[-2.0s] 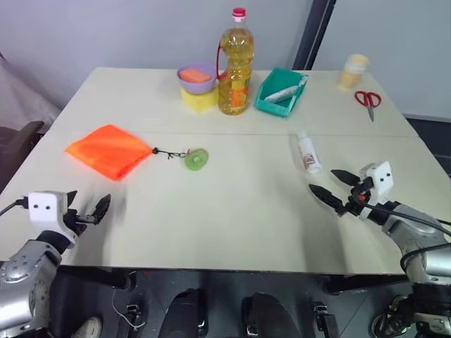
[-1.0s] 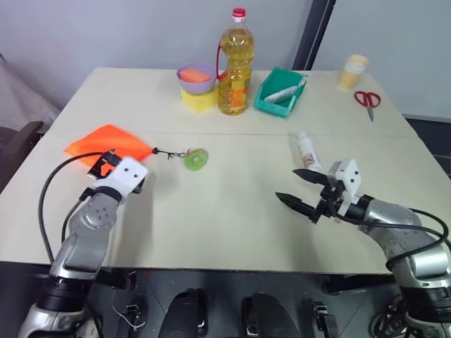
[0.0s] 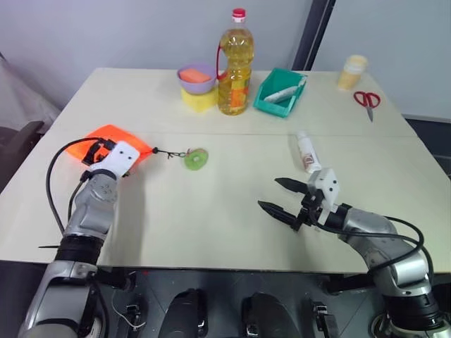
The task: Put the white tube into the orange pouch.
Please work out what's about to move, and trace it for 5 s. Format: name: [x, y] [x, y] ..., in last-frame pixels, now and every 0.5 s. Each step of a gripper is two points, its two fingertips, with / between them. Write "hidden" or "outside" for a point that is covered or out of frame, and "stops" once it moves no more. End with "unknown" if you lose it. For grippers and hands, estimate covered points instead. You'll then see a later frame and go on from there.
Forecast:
orange drawstring pouch: [110, 151] [111, 148] [158, 150] [182, 158] [184, 164] [185, 167] [185, 167] [185, 167] [186, 167] [188, 166] [190, 166]
white tube: [309, 153] [309, 153] [313, 155] [312, 154] [309, 153] [308, 153] [307, 153] [283, 164] [238, 178] [218, 176] [197, 173]
green drawstring ring: [196, 159] [195, 158] [207, 159] [219, 163] [225, 169] stops
left gripper: [111, 147]/[136, 159] [123, 154]/[128, 157] [184, 155]/[188, 158] [201, 158]/[205, 161] [189, 161]/[192, 164] [186, 163]/[188, 165] [187, 162]/[189, 165] [189, 161]/[192, 164] [197, 163]/[199, 166] [207, 169]/[209, 172] [217, 175]/[219, 178]
right gripper: [257, 201]/[274, 180] [259, 199]/[277, 177] [261, 194]/[279, 174] [276, 180]/[298, 166] [291, 168]/[315, 160] [301, 161]/[320, 157] [305, 163]/[318, 160] [287, 176]/[299, 171] [250, 193]/[260, 183] [232, 188]/[240, 180] [214, 184]/[219, 177]

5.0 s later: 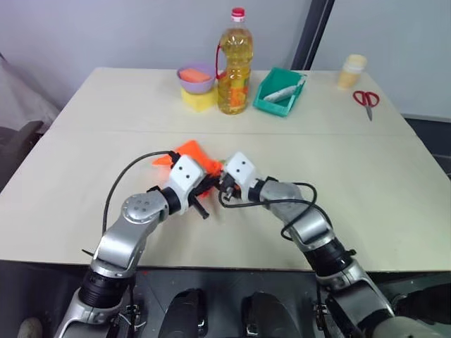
orange drawstring pouch: [190, 166] [188, 164] [183, 171] [182, 172] [187, 174] [189, 175] [198, 172] stops
green drawstring ring: [226, 172] [228, 173] [226, 172] [226, 172] [243, 165] [282, 160] [296, 156] [291, 150] [288, 149] [305, 155] [294, 147]
left gripper: [217, 175]/[219, 178] [207, 180]/[210, 182] [182, 181]/[184, 183] [158, 169]/[175, 182] [151, 163]/[168, 175] [187, 158]/[202, 170] [198, 154]/[211, 167] [213, 152]/[222, 166] [218, 163]/[224, 180] [218, 165]/[224, 180] [221, 158]/[227, 175]
right gripper: [214, 184]/[219, 177] [206, 192]/[225, 162] [226, 196]/[241, 170] [223, 189]/[236, 164] [246, 175]/[249, 171] [285, 170]/[290, 165] [300, 166]/[304, 161] [295, 162]/[299, 157] [292, 161]/[296, 156] [309, 164]/[314, 160] [298, 159]/[302, 154]

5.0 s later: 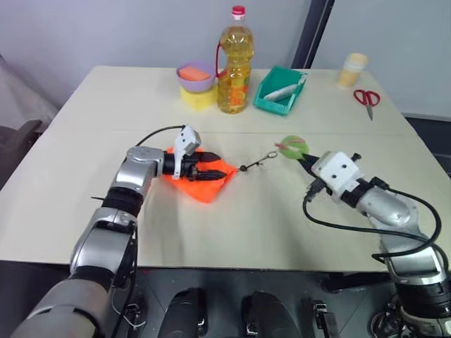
orange drawstring pouch: [199, 173] [194, 172] [190, 171] [187, 170] [187, 170] [187, 170] [187, 170] [186, 170] stops
green drawstring ring: [294, 147] [281, 136] [272, 134] [264, 132] [265, 132] [267, 131] [267, 131] [267, 133] [302, 138] [292, 163] [278, 194]
left gripper: [221, 158]/[227, 175] [225, 155]/[234, 173] [228, 153]/[240, 171] [230, 151]/[246, 170] [229, 152]/[246, 169] [228, 154]/[249, 168] [233, 159]/[243, 165] [233, 160]/[237, 163] [218, 176]/[221, 180] [200, 182]/[211, 193] [184, 185]/[204, 204]
right gripper: [298, 159]/[302, 154] [285, 148]/[290, 143] [277, 147]/[283, 142] [268, 145]/[275, 140] [269, 145]/[276, 140] [271, 144]/[278, 138] [271, 144]/[278, 139] [272, 146]/[278, 140] [311, 142]/[315, 137] [301, 165]/[309, 153] [287, 194]/[300, 173]

